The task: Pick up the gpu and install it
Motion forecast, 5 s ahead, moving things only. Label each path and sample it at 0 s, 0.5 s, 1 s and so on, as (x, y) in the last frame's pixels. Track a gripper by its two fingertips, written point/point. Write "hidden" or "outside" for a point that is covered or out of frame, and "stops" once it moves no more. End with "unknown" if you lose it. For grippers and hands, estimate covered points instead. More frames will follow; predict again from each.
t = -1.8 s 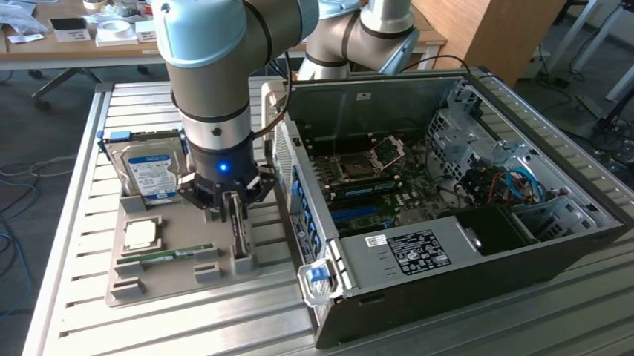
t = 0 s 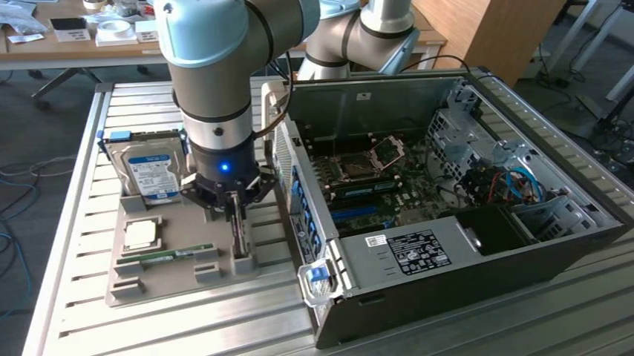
graphics card: (238, 224) (237, 222) (237, 219) (236, 216) (236, 213) (235, 206) (234, 198) (233, 189) (232, 181) (230, 171) (229, 159)
gripper: (244, 215)/(230, 217) (242, 215)/(231, 217) (242, 215)/(231, 217) (242, 212)/(231, 213) (241, 204)/(230, 206) (240, 200)/(229, 201) (240, 194)/(228, 196) (239, 184)/(227, 186) (238, 174)/(225, 176) (236, 162)/(223, 164) (235, 150)/(222, 152)

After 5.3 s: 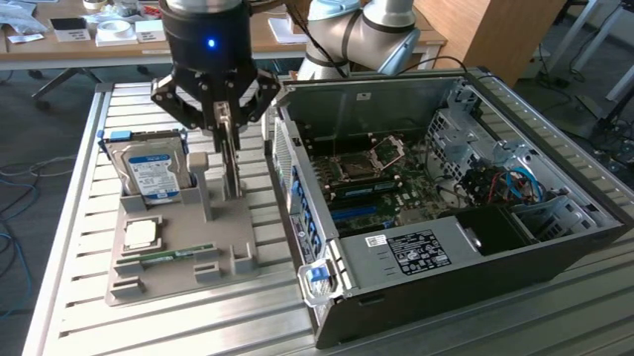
graphics card: (228, 151) (227, 147) (227, 142) (226, 137) (226, 133) (226, 132) (231, 130) (240, 129) (254, 126) (270, 124) (287, 122)
gripper: (235, 144)/(221, 146) (234, 136)/(220, 138) (233, 132)/(219, 133) (233, 132)/(219, 133) (233, 129)/(219, 131) (233, 129)/(219, 131) (237, 129)/(223, 130) (247, 126)/(233, 128) (261, 123)/(247, 125) (276, 120)/(263, 122) (293, 117)/(280, 118)

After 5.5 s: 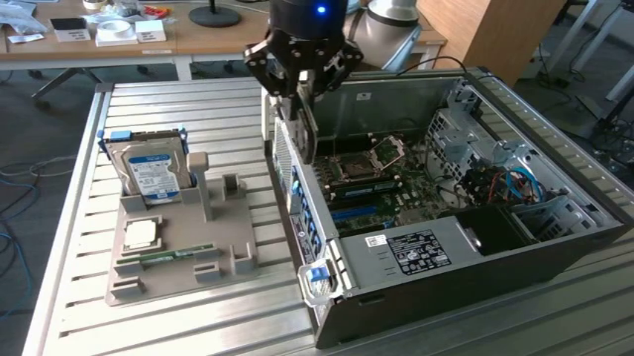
graphics card: (304, 120) (320, 118) (336, 116) (351, 114) (366, 112) (378, 109) (391, 107) (404, 105) (412, 104) (421, 102) (429, 101)
gripper: (309, 114)/(297, 115) (325, 112)/(313, 113) (340, 110)/(329, 111) (356, 108)/(344, 109) (370, 106)/(359, 107) (384, 104)/(373, 105) (398, 102)/(388, 103) (412, 101)/(402, 102) (425, 100)/(415, 101) (438, 98)/(428, 99) (442, 98)/(432, 99)

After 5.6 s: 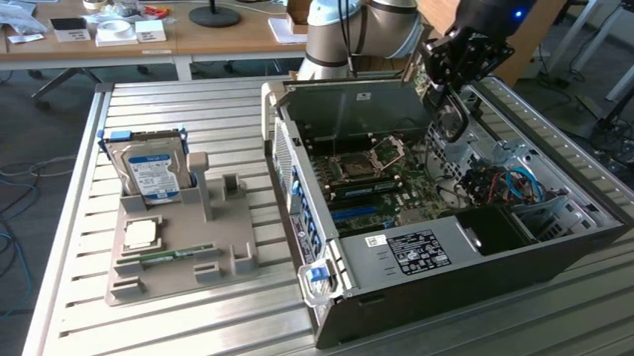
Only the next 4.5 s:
graphics card: (439, 100) (448, 98) (454, 98) stops
gripper: (446, 98)/(437, 99) (456, 98)/(446, 98) (461, 98)/(452, 99) stops

